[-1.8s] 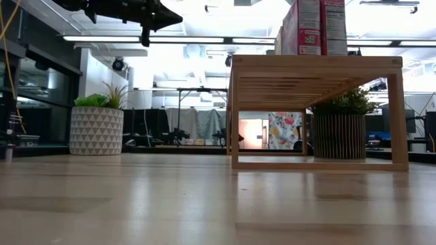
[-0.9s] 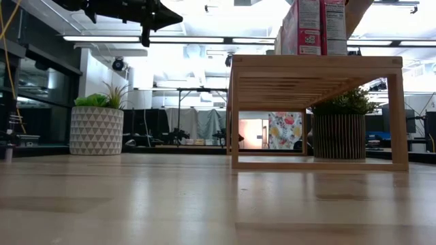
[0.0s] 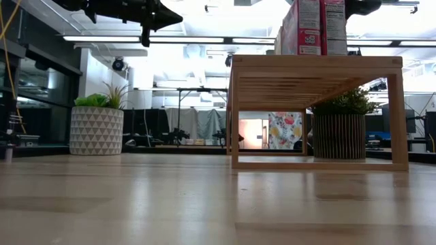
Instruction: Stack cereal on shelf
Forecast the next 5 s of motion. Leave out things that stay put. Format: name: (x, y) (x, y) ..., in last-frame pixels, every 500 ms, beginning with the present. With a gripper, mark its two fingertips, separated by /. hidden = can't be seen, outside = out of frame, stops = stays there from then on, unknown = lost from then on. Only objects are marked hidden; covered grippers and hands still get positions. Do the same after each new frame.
robot's right gripper: (317, 52)/(328, 55) (315, 52)/(325, 55) (315, 52)/(325, 55) (311, 51)/(328, 55) (304, 48)/(323, 55) (304, 51)/(323, 56) (302, 60)/(316, 62) (304, 54)/(316, 57) stops

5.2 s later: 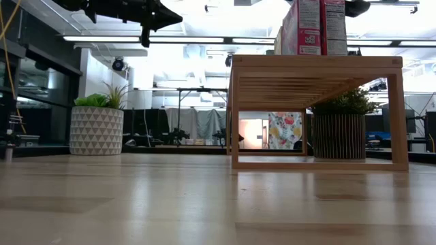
robot's left gripper: (183, 20)/(183, 20) (183, 20)/(183, 20) (183, 19)/(183, 19) (184, 16)/(184, 16) (195, 0)/(195, 0) outside outside (110, 22)/(110, 22) (114, 48)/(114, 48) stops
robot's right gripper: (302, 52)/(316, 55) (300, 49)/(319, 55) (301, 43)/(324, 51) (306, 23)/(326, 35) (335, 5)/(346, 18) outside outside outside outside (345, 18)/(345, 18) (363, 8)/(363, 8)

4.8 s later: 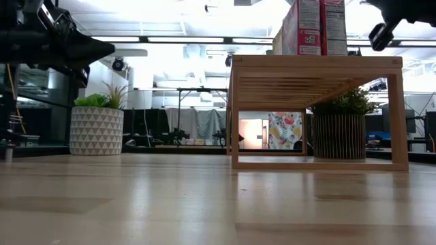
robot's right gripper: (358, 9)/(358, 9) (360, 29)/(360, 29) (370, 17)/(370, 17) (360, 20)/(360, 20) (354, 18)/(354, 18) (362, 31)/(362, 31) (358, 49)/(358, 49) (358, 53)/(358, 53) stops

